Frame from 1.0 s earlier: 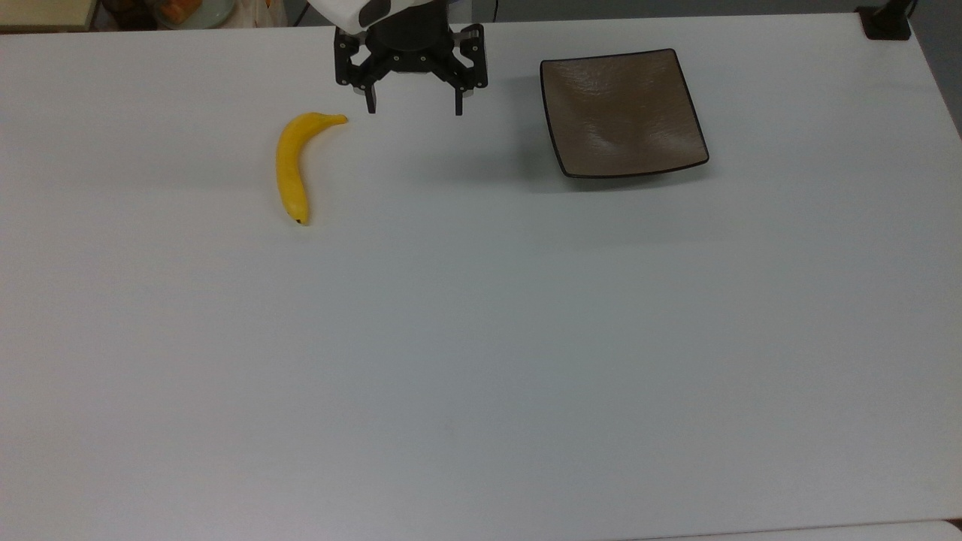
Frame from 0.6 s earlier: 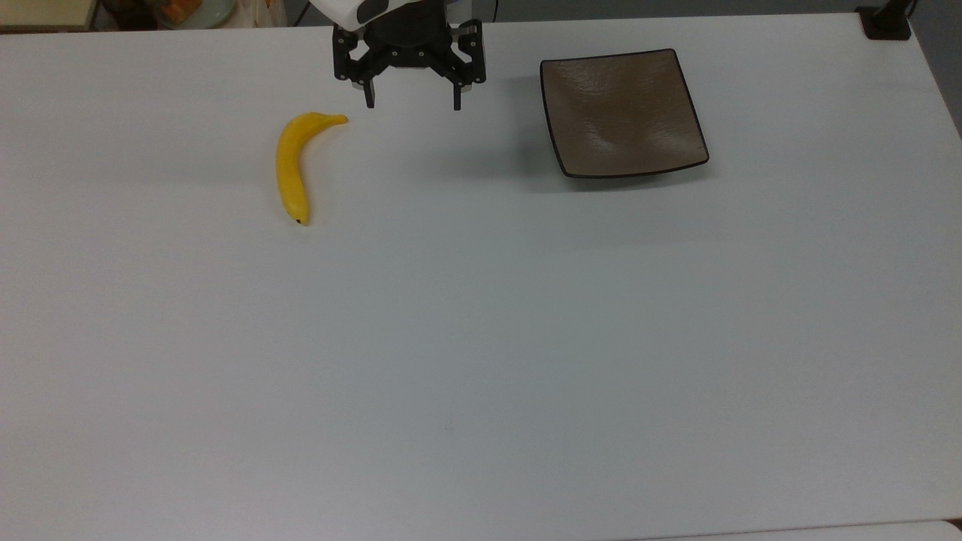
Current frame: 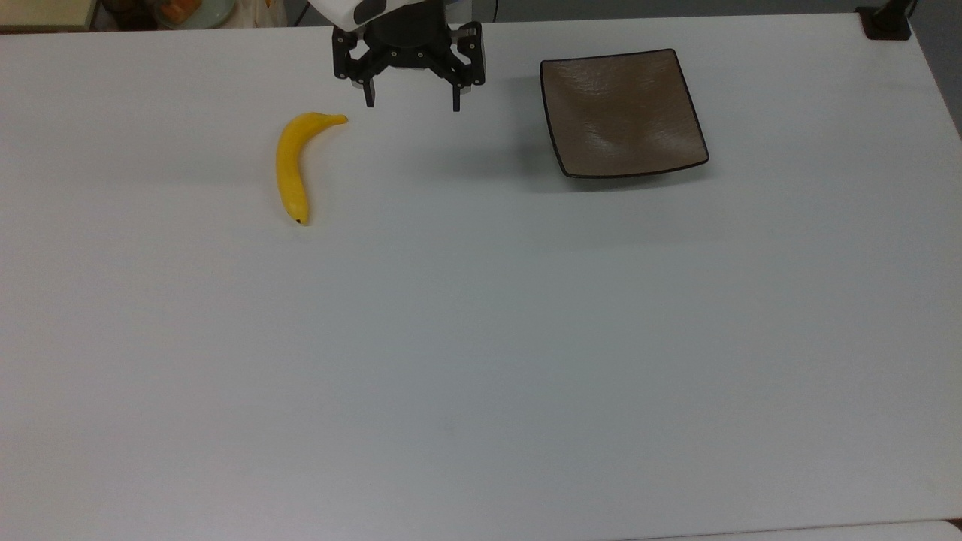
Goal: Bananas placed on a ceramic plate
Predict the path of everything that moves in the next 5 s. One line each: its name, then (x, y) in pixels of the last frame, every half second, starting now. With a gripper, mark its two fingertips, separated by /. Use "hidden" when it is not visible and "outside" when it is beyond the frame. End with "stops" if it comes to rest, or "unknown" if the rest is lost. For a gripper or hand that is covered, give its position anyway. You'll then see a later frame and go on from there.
yellow banana: (298, 161) (298, 161) (298, 161) (298, 161) (298, 161) (297, 161) (291, 162) (294, 157) (338, 140) (452, 125) (558, 100)
gripper: (374, 100)/(452, 104) (372, 102)/(449, 106) (333, 103)/(407, 111) (272, 101)/(343, 108) (236, 109)/(303, 115) (254, 149)/(313, 152) (273, 159)/(293, 160) (265, 166)/(286, 167) (308, 140)/(329, 140) (423, 121)/(445, 120) (534, 98)/(554, 95)

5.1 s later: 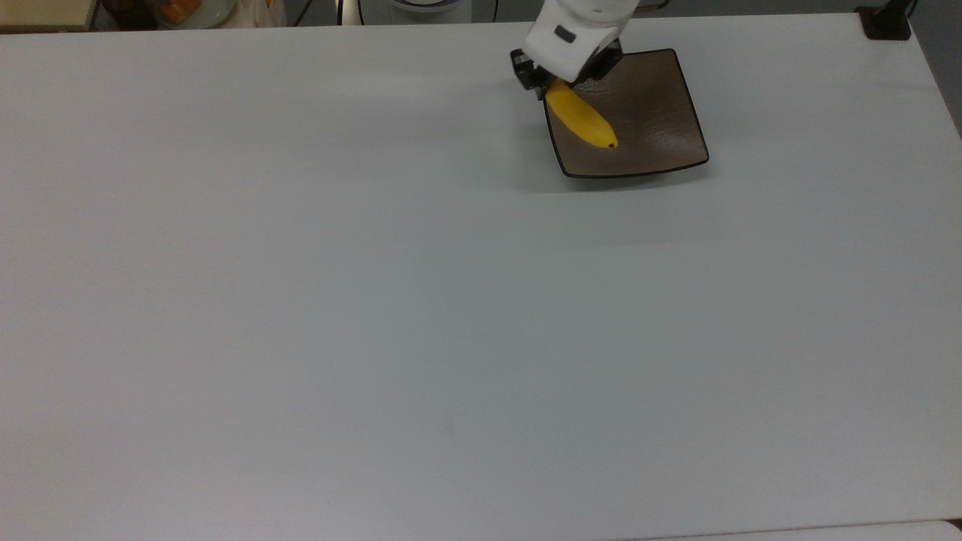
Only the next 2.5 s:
yellow banana: (573, 96) (599, 124) (606, 110) stops
gripper: (543, 95)/(564, 92) (568, 94)/(616, 89) (535, 99)/(600, 95) (404, 97)/(478, 97) (341, 85)/(417, 86) (341, 85)/(417, 87)

